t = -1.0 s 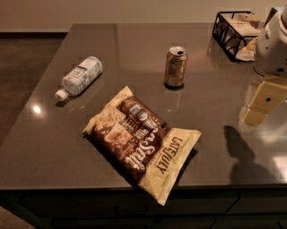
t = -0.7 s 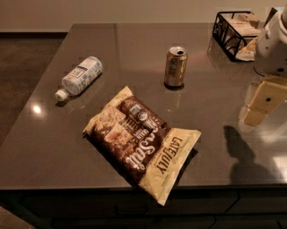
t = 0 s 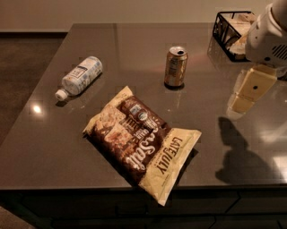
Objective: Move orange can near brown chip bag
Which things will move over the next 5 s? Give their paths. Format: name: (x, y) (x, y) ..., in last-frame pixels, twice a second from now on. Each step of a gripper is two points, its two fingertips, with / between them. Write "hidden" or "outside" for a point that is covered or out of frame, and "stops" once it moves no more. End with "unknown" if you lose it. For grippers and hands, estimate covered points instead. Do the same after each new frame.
orange can: (176, 67) (176, 67) (176, 67) (176, 67) (176, 67) (176, 67) (176, 67) (176, 66) (177, 63) (180, 63) (180, 64)
robot gripper: (232, 115)/(230, 50) (222, 103)/(227, 45) (212, 91)/(223, 40) (202, 85)/(215, 41) (191, 79)/(207, 41) (181, 75)/(199, 42) (171, 73)/(189, 43) (170, 70)/(181, 50) (173, 66)/(178, 53) (176, 65)/(180, 53) (177, 67)/(181, 54)

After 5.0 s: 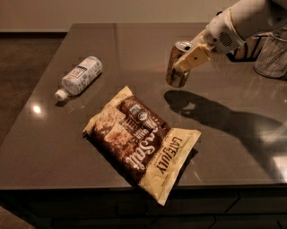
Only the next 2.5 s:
orange can: (180, 64) (173, 68) (166, 77) (163, 85) (162, 87) (161, 88)
robot gripper: (177, 67)/(181, 54) (170, 71)/(174, 57) (164, 81)/(168, 66) (160, 89)/(164, 73) (159, 92)/(163, 75) (158, 94)/(163, 77)

